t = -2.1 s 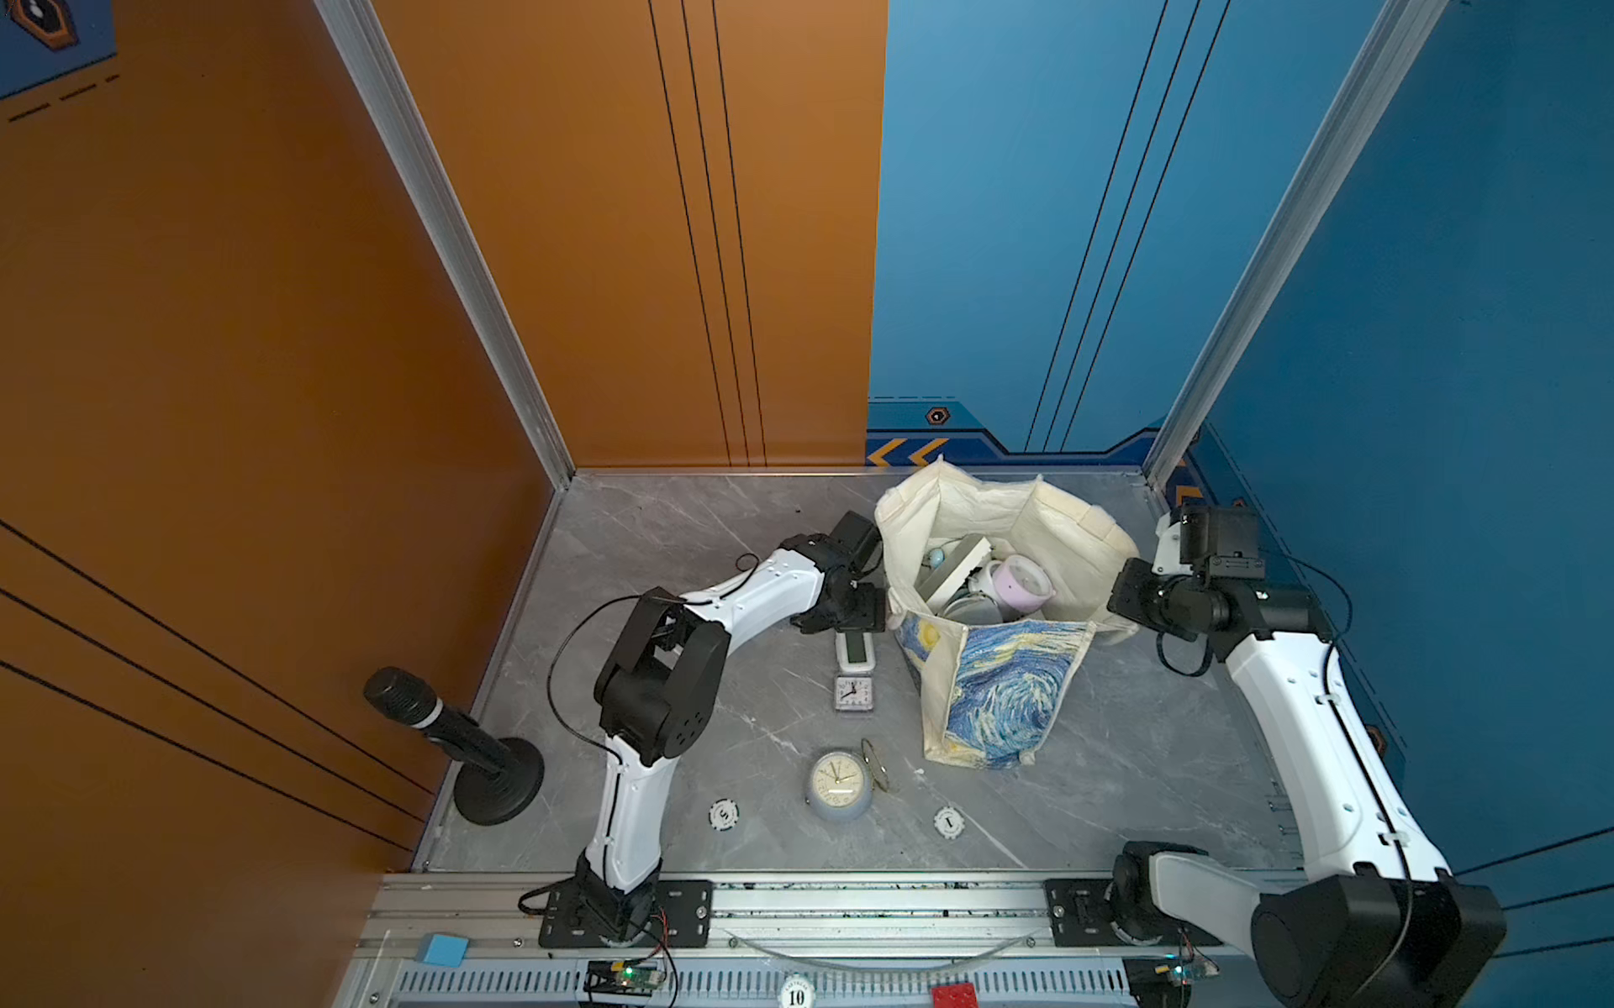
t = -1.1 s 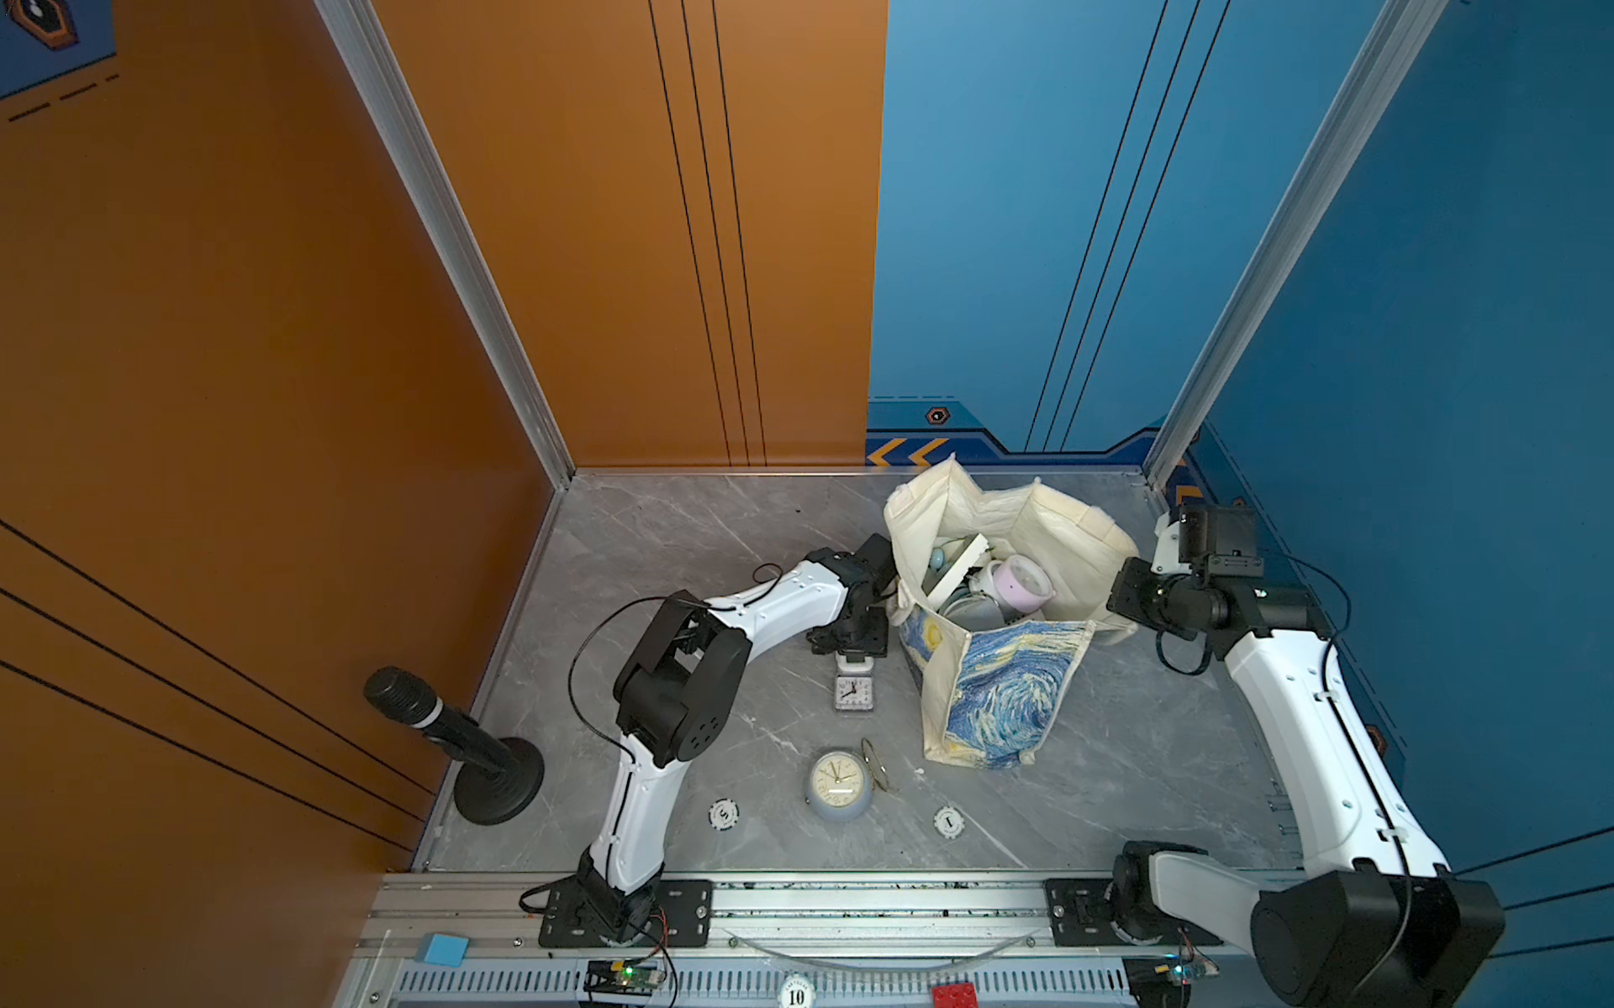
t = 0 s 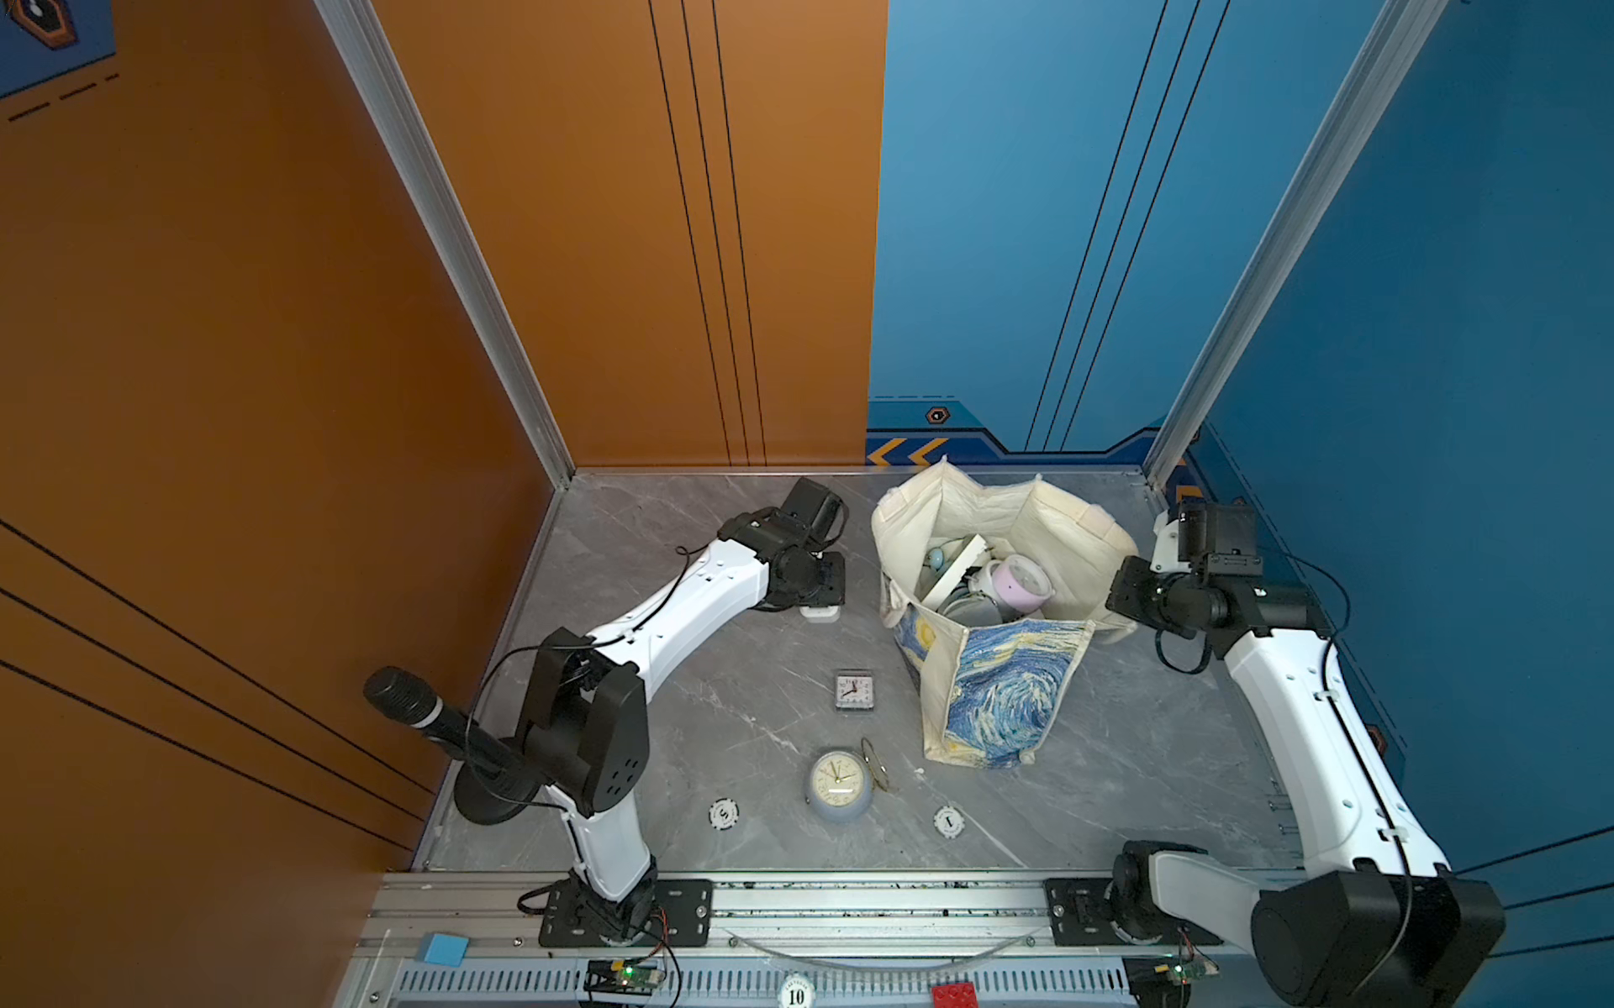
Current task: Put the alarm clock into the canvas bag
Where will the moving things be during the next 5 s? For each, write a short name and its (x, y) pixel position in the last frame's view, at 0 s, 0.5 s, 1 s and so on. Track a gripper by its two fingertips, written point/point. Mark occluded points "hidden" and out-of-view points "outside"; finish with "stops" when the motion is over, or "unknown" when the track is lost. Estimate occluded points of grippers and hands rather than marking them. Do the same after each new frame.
white rectangular digital clock: (820, 595) (827, 534) (898, 469) (975, 497) (997, 534) (989, 558) stops
robot's left gripper: (805, 592)/(839, 591) (809, 538)/(845, 537) (879, 475)/(916, 481) (965, 504)/(1000, 512) (983, 543)/(1017, 547) (980, 559)/(1022, 559) (979, 555)/(1026, 555) (964, 514)/(1014, 515) (889, 528)/(940, 530) (835, 595)/(886, 599) (814, 633)/(866, 636)

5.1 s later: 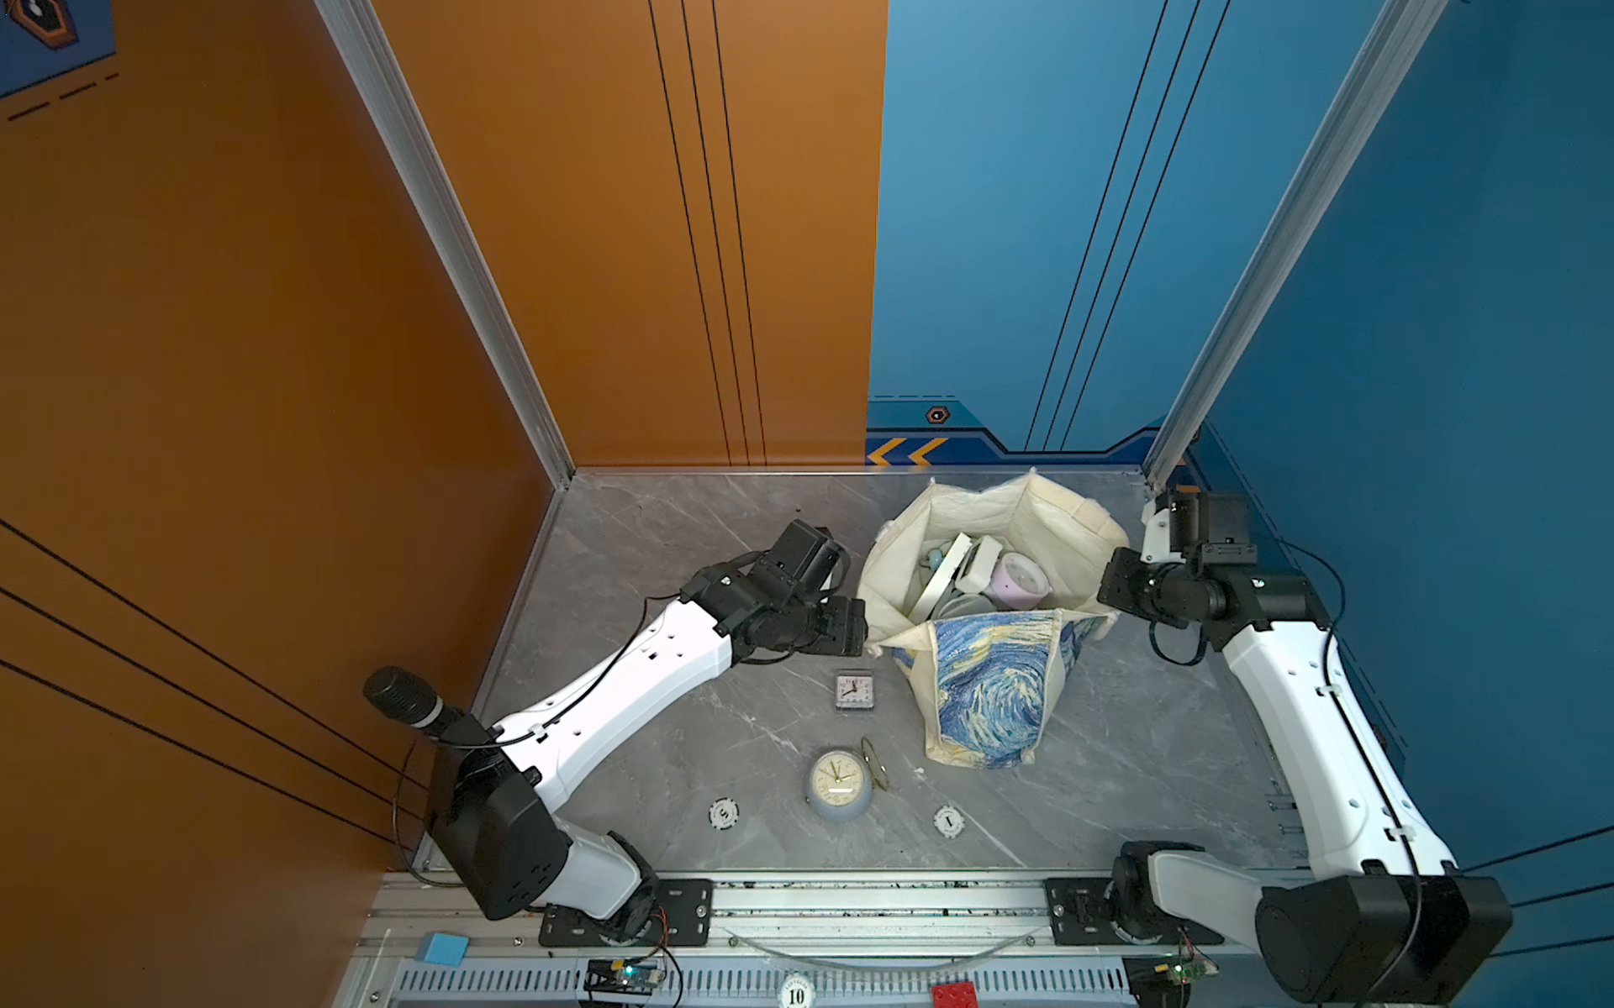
small square analog clock: (855, 690) (855, 690) (855, 690) (855, 690) (855, 690) (855, 690) (855, 690) hidden (829, 560) (901, 513) hidden
robot's left gripper: (814, 633)/(866, 636) (784, 621)/(838, 620) (796, 681)/(850, 680) (825, 690)/(883, 690) (834, 697)/(878, 698) (835, 699)/(876, 700) (833, 697)/(872, 698) (796, 638)/(836, 637) (792, 560)/(834, 568) (883, 516)/(921, 533) (938, 531)/(973, 545)

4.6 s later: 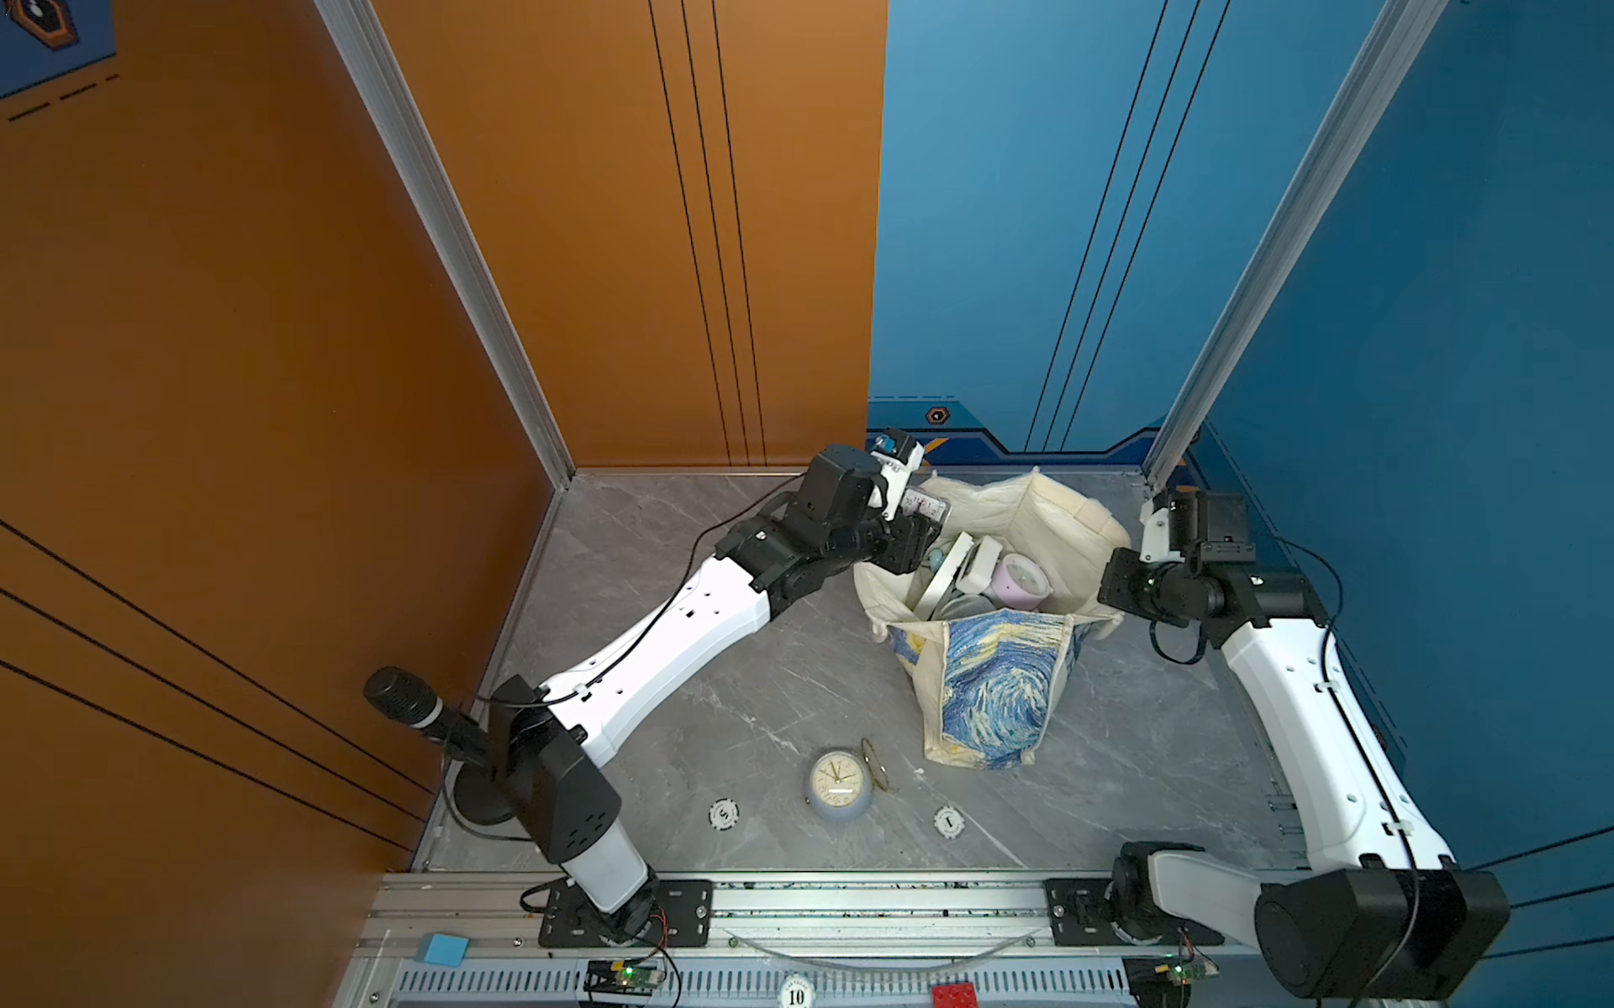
robot's left gripper: (902, 514)/(939, 530) (941, 543)/(976, 556) (939, 562)/(981, 576) (938, 522)/(985, 538) (901, 538)/(949, 571) (868, 613)/(900, 667) (853, 695)/(869, 767) (843, 731)/(857, 803) (850, 731)/(870, 803) (837, 742)/(863, 808) (835, 757)/(861, 819)

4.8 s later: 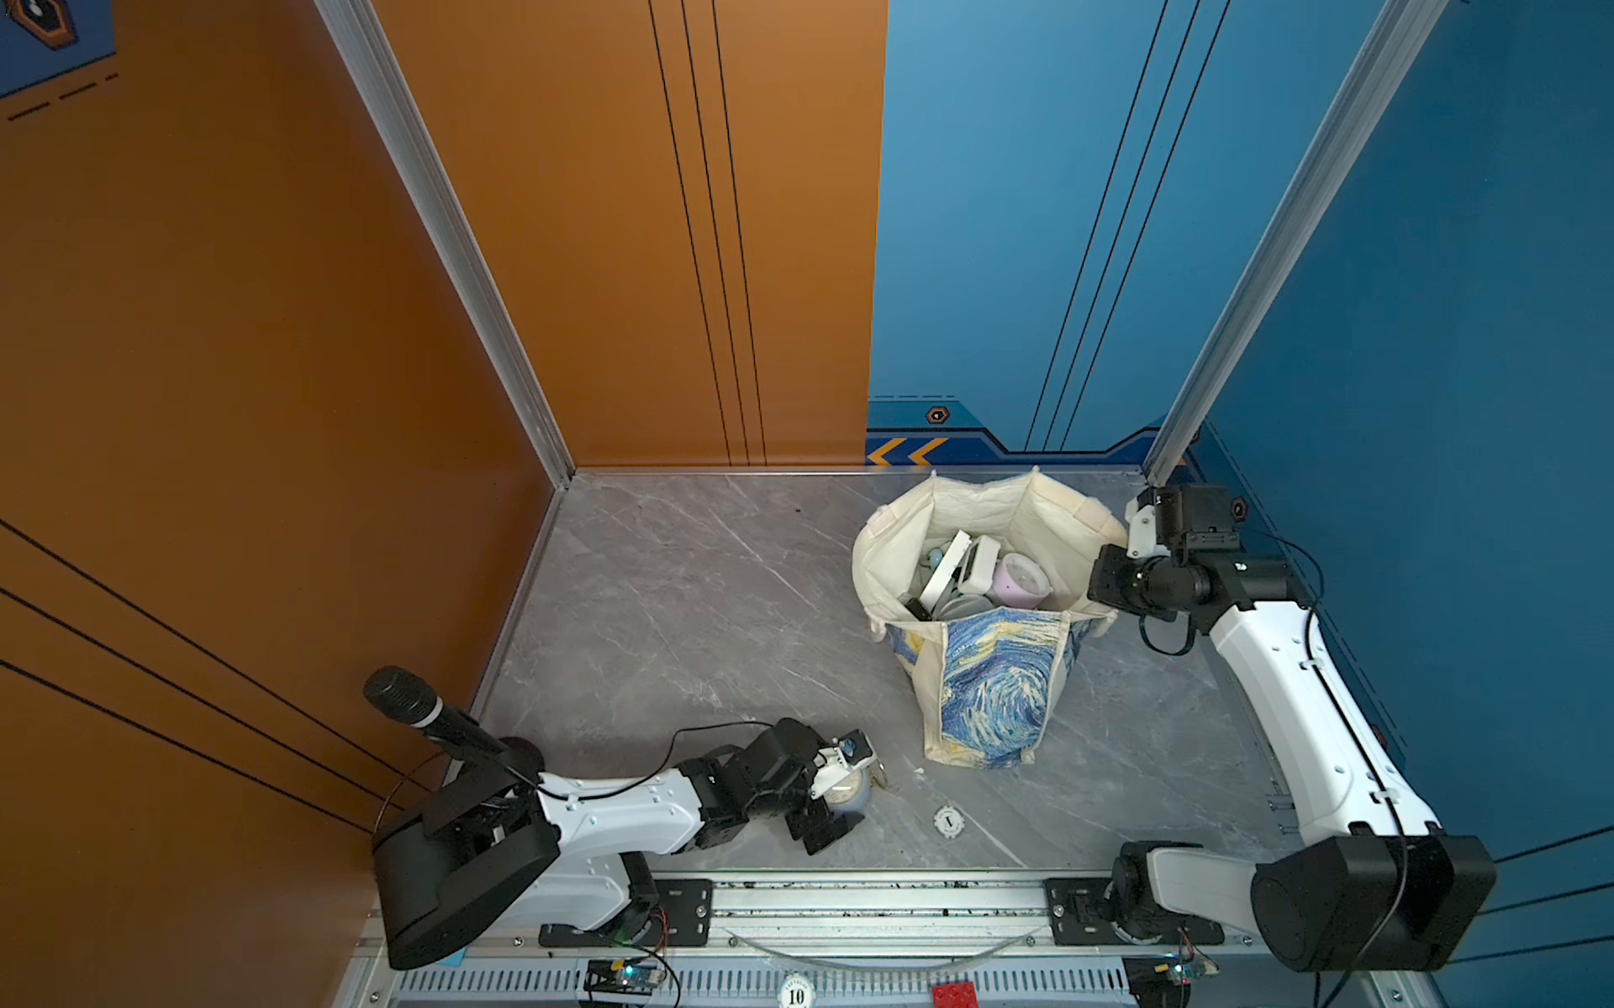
round pale blue twin-bell alarm clock: (845, 781) (842, 774) (837, 750) (835, 656) (881, 578) (947, 571) (954, 581) (946, 595) stops
robot's left gripper: (832, 755)/(859, 820) (833, 760)/(858, 819) (824, 724)/(855, 780) (815, 640)/(854, 696) (870, 539)/(910, 598) (942, 534)/(979, 580) (957, 581)/(991, 620) (954, 535)/(997, 579) (844, 508)/(901, 522) (851, 593)/(886, 591) (898, 567)/(899, 567)
robot's right gripper: (1092, 582)/(1096, 584) (1091, 582)/(1096, 584) (1092, 580)/(1096, 582) (1089, 578)/(1094, 580) (1089, 579)/(1094, 581) (1088, 579)/(1093, 580) (1088, 579)/(1092, 580) (1088, 579)/(1092, 580) (1087, 579)/(1091, 580) (1085, 579)/(1089, 580) (1050, 562)/(1051, 563)

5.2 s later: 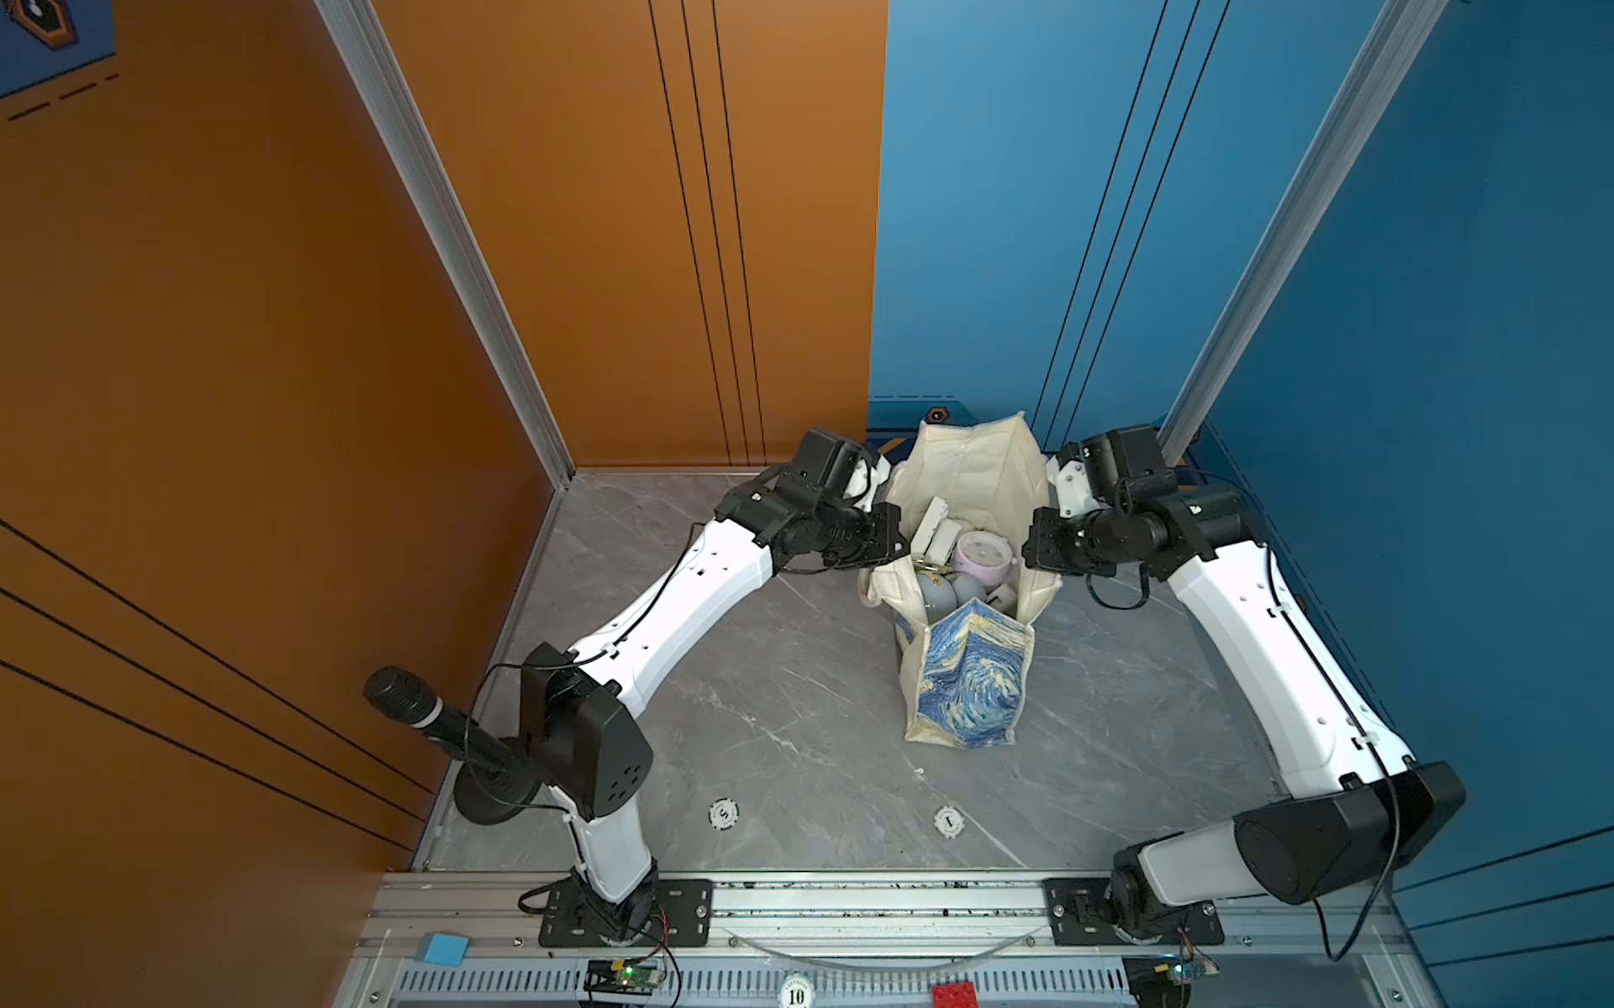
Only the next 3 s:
white rectangular digital clock: (946, 542) (903, 534) (894, 539) (886, 545) stops
round pale blue twin-bell alarm clock: (936, 592) (898, 590) stops
canvas bag with Starry Night print: (963, 582) (923, 575) (910, 582) (898, 589) stops
robot's left gripper: (908, 546)/(909, 546) (867, 541)/(868, 541) (841, 515)/(866, 511) (756, 487)/(800, 479) (647, 588)/(708, 575) (645, 620)/(704, 622) (643, 609)/(701, 611)
robot's right gripper: (1025, 550)/(1026, 551) (984, 548)/(984, 548) (971, 522)/(995, 525) (1040, 492)/(1074, 501) (1081, 558)/(1150, 578) (1063, 621)/(1126, 633) (1054, 601)/(1116, 610)

